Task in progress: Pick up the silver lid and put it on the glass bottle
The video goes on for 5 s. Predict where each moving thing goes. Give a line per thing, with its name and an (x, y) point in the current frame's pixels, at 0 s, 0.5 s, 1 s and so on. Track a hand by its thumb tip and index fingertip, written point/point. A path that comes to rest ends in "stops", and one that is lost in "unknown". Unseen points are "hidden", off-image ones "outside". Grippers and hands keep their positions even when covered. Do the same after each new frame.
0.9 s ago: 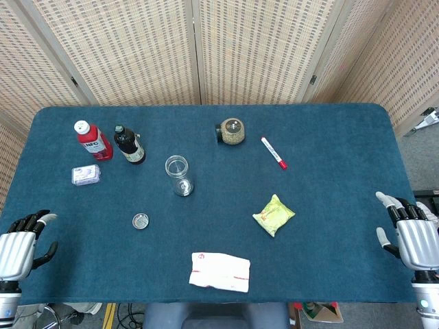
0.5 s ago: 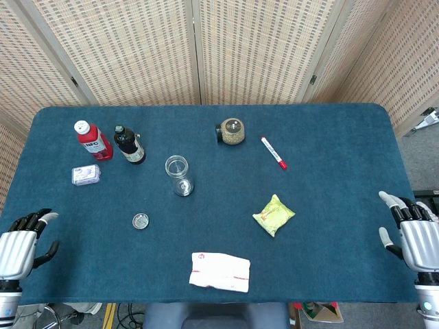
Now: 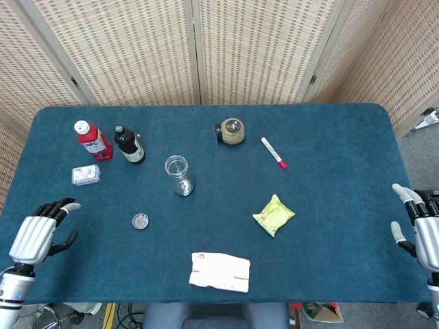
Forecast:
silver round lid: (141, 221) (141, 221) (141, 221) (141, 221) (141, 221) (141, 221) (141, 221) (141, 219) (141, 211) (146, 185) (159, 170)
left robot hand: (75, 234)/(80, 205) (111, 221)/(121, 202) (125, 222)/(131, 209) (135, 223)/(140, 213) (140, 224)/(144, 215) (142, 224)/(144, 216) (141, 224)/(143, 217) (141, 221)/(142, 215) (139, 212)/(141, 206) (145, 186)/(147, 179) (158, 170)/(160, 164)
right robot hand: (394, 223)/(394, 185) (397, 223)/(396, 185) (397, 225)/(397, 187) (398, 226)/(398, 188) (402, 228)/(402, 190) (406, 229)/(406, 190) stops

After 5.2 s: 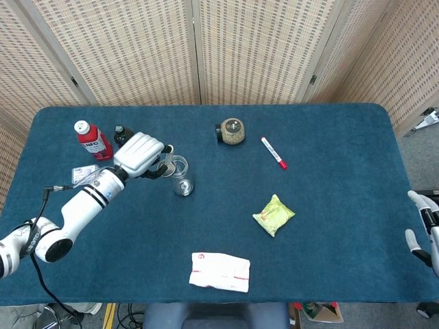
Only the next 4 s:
silver round lid: (166, 168) (176, 163) (176, 164) stops
left robot hand: (165, 167)/(167, 162) (175, 161)/(177, 156) (174, 163)/(176, 159) (175, 164)/(177, 158) (175, 162)/(178, 157) (175, 164)/(181, 154) (165, 165)/(174, 152) (129, 175)/(134, 159) (92, 200)/(94, 175)
right robot hand: (408, 231)/(409, 192) (413, 232)/(414, 193) (416, 233)/(417, 194) (418, 234)/(420, 195) (420, 234)/(423, 195) (421, 234)/(424, 195) (422, 234)/(424, 195) (417, 232)/(417, 193) (407, 229)/(405, 191)

